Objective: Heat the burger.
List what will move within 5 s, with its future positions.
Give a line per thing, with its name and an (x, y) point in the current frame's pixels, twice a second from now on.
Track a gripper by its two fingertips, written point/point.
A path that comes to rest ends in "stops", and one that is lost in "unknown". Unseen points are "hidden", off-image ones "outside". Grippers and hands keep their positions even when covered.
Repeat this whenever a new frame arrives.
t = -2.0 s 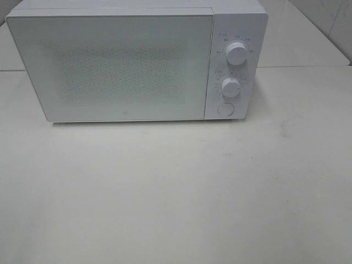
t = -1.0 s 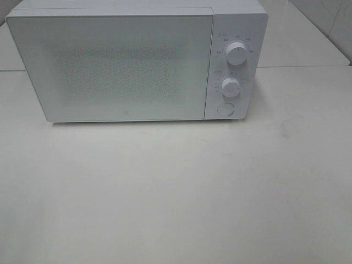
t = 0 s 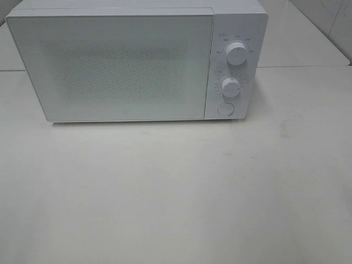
black robot gripper: outside outside outside (325, 91)/(329, 91) (284, 104)/(288, 104) (244, 117)/(247, 117) (235, 115)/(238, 116) (238, 115)/(240, 118) (242, 118)/(242, 121) (244, 121)/(244, 123) (234, 116)/(234, 119)

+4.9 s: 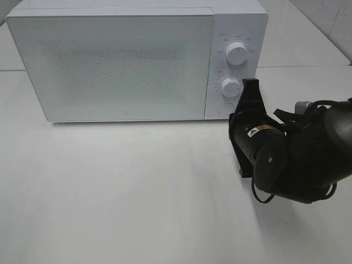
white microwave door: (115, 67) (115, 67) (115, 67) (115, 67) (115, 67) (115, 67) (106, 91) (92, 108) (79, 120) stops
black robot gripper: (235, 117)/(235, 120) (229, 112)/(229, 115) (227, 111)/(227, 113) (226, 110)/(226, 112) (226, 110)/(226, 112) (224, 108)/(224, 111) (223, 108)/(223, 110) (223, 108)/(223, 110) (223, 108)/(223, 110) (222, 109)/(222, 112) (209, 121)/(211, 123)

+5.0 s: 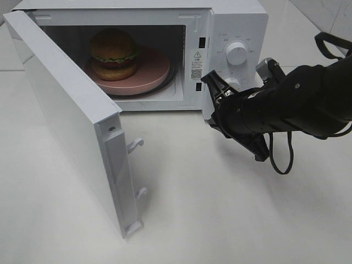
black robot gripper: (209, 121)/(211, 123) (200, 146)/(203, 148) (213, 158)/(216, 159) (219, 164)/(224, 168) (216, 155)/(224, 168) (212, 131)/(227, 159) (201, 109)/(215, 134) (179, 95)/(189, 117) (163, 92)/(171, 113) (148, 88)/(154, 108) (139, 86)/(145, 105)

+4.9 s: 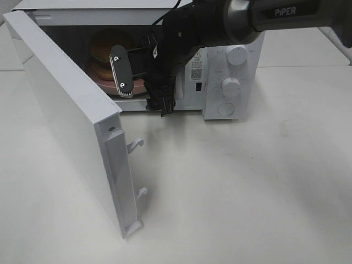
pink plate: (127, 71) (127, 71) (129, 70) (135, 69) (133, 69) (122, 72) (120, 75) (127, 79) (131, 83) (145, 96) (166, 103)
burger: (114, 54) (114, 54) (117, 53) (127, 51) (124, 51) (111, 55) (110, 56) (118, 59) (122, 61) (135, 73) (157, 79)
black robot gripper: (140, 86)/(146, 106) (135, 85)/(140, 102) (133, 84)/(136, 96) (133, 84)/(134, 90) (132, 85)/(133, 90) (128, 87)/(130, 93) (131, 89)/(134, 95) (141, 94)/(143, 100) (148, 99)/(150, 106) (164, 114)/(167, 122) (188, 124)/(191, 132)

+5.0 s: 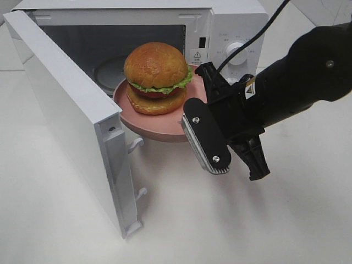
pink plate: (166, 103) (192, 113) (219, 124) (249, 132) (295, 126) (341, 121) hidden hidden hidden hidden (351, 215)
burger: (157, 79) (181, 86) (205, 93) (234, 98) (287, 95) (339, 91) hidden hidden hidden hidden hidden
black robot gripper: (188, 124)/(191, 132) (217, 142)/(221, 151) (246, 160)/(251, 170) (269, 174)/(275, 185) outside outside outside outside outside outside (347, 193)/(349, 205)

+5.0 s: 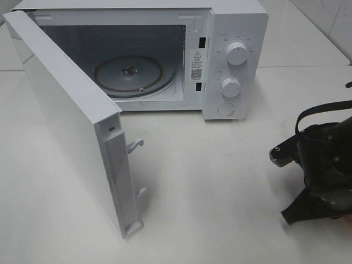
pink plate: (351, 215) (351, 208) (351, 195) (351, 190) stops
black robot gripper: (347, 193)/(349, 205) (341, 187)/(344, 201) (335, 183)/(334, 200) (338, 174)/(330, 221) (351, 170)/(335, 200) outside outside outside outside outside outside

